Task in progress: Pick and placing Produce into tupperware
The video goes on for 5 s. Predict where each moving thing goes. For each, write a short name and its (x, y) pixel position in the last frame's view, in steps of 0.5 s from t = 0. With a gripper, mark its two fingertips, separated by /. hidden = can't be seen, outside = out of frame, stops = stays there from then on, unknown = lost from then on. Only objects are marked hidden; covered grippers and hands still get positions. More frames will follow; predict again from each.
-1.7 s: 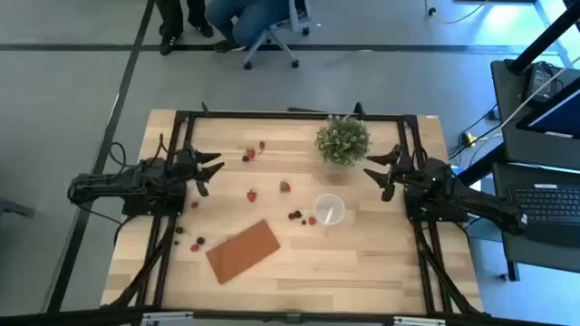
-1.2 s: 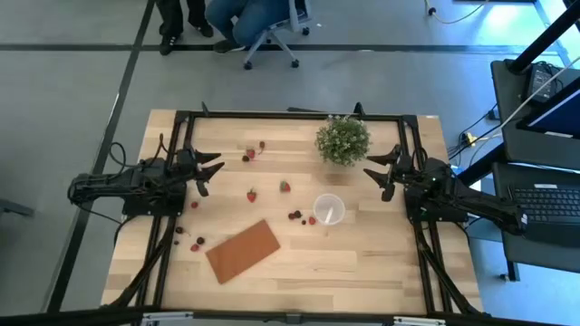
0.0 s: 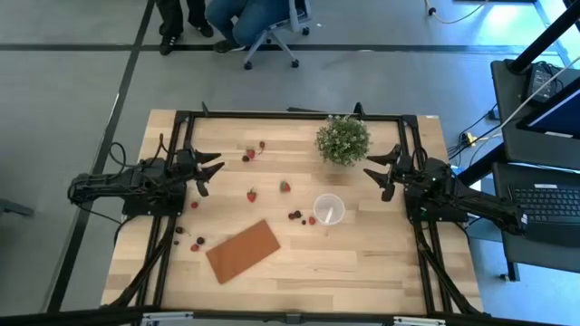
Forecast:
robot's right gripper: (364, 170)/(367, 158) (364, 169)/(367, 157) (365, 168)/(367, 157) (369, 165)/(371, 151) (388, 160)/(385, 141) (352, 153)/(350, 129) (294, 170)/(290, 147) (281, 190)/(280, 171) (283, 193)/(284, 175) (285, 197)/(285, 181) (286, 192)/(286, 182)

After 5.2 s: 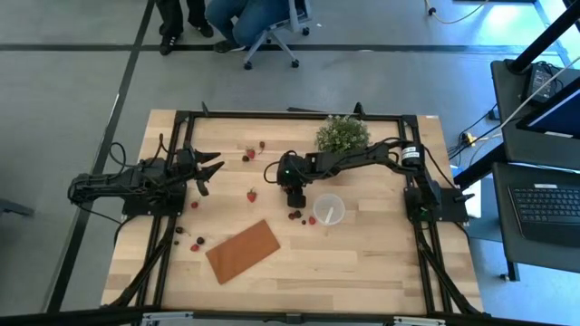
robot's left gripper: (222, 155)/(225, 162) (222, 155)/(225, 162) (222, 154)/(225, 162) (222, 154)/(225, 162) (222, 154)/(225, 162) (222, 154)/(225, 162) (222, 154)/(225, 162) (221, 152)/(224, 164) (235, 159)/(236, 171) (271, 170)/(273, 185) (292, 199)/(293, 214)
robot's right gripper: (286, 191)/(286, 183) (283, 183)/(283, 176) (314, 180)/(314, 171) (324, 201)/(324, 192) (330, 212)/(330, 204) (330, 213)/(330, 204) (329, 215)/(329, 202) (336, 201)/(336, 185) (353, 186)/(355, 170) (353, 190)/(355, 175) (353, 193)/(355, 178)

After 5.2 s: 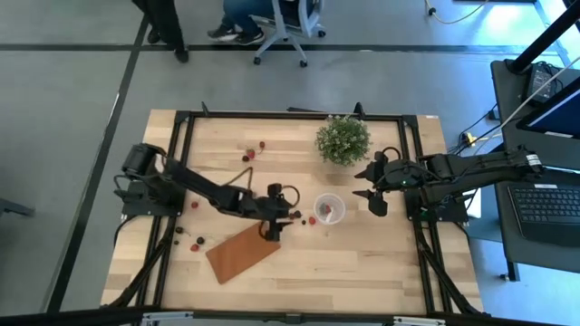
dark red berry: (291, 216) (291, 216) (291, 216) hidden hidden hidden hidden (309, 172) stops
robot's left gripper: (294, 208)/(293, 223) (291, 211)/(292, 222) (293, 212)/(293, 224) (295, 214)/(296, 225) (294, 217)/(294, 223) (295, 218)/(295, 221) (303, 188)/(304, 192) (310, 167)/(311, 171) stops
robot's right gripper: (353, 193)/(355, 178) (353, 193)/(355, 178) (353, 193)/(355, 178) (353, 193)/(355, 178) (353, 193)/(355, 178) (353, 193)/(355, 178) (342, 195)/(342, 184) (323, 178)/(324, 170) (317, 170)/(318, 164) (316, 168)/(317, 165) (317, 166)/(317, 165)

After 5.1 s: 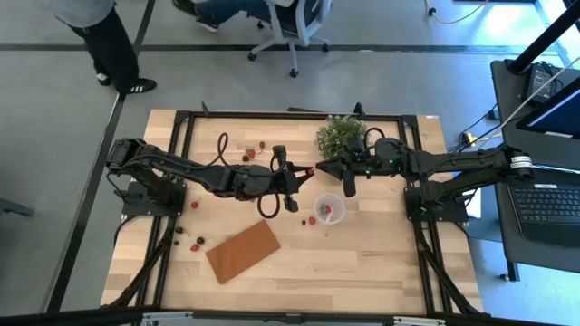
dark red berry: (311, 172) (316, 185) (322, 196) (331, 204) (333, 208) stops
robot's left gripper: (313, 168)/(313, 172) (312, 166)/(314, 176) (307, 168)/(311, 183) (307, 168)/(311, 183) (307, 168)/(311, 183) (307, 168)/(311, 183) (307, 173)/(310, 188) (305, 180)/(308, 198) (305, 211)/(306, 226) (305, 218)/(306, 231) (304, 216)/(305, 228)
robot's right gripper: (317, 165)/(317, 165) (317, 167)/(317, 167) (328, 197)/(327, 197) (333, 202)/(333, 202) (335, 204)/(335, 204) (336, 205)/(336, 204) (335, 206)/(334, 202) (340, 202)/(339, 191) (356, 190)/(354, 179) (351, 193)/(350, 181) (349, 194)/(348, 183)

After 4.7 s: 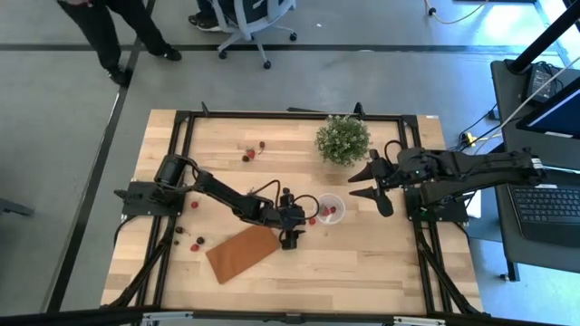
small blueberry: (304, 222) (304, 222) (304, 222) (304, 222) (304, 223) hidden hidden hidden hidden (323, 217) (323, 217)
robot's left gripper: (304, 218)/(305, 230) (304, 216)/(305, 226) (304, 220)/(305, 228) (303, 223)/(304, 226) (297, 219)/(297, 221) (317, 195)/(318, 197) (324, 205)/(324, 208) (323, 208)/(323, 212) (324, 205)/(324, 212) (304, 189)/(306, 201) (301, 208)/(305, 220)

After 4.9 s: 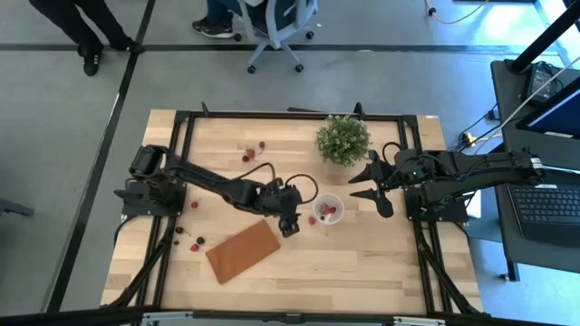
red raspberry: (312, 220) (312, 220) (312, 220) (312, 220) (312, 220) (312, 220) (313, 220) (313, 220) (319, 217) (327, 213) (334, 209)
robot's left gripper: (297, 204)/(302, 216) (300, 206)/(304, 218) (307, 210)/(310, 222) (310, 215)/(313, 226) (311, 214)/(315, 225) (311, 213)/(315, 225) (316, 216)/(320, 227) (313, 218)/(316, 225) (311, 219)/(313, 225) (324, 197)/(325, 204) (338, 205)/(339, 211)

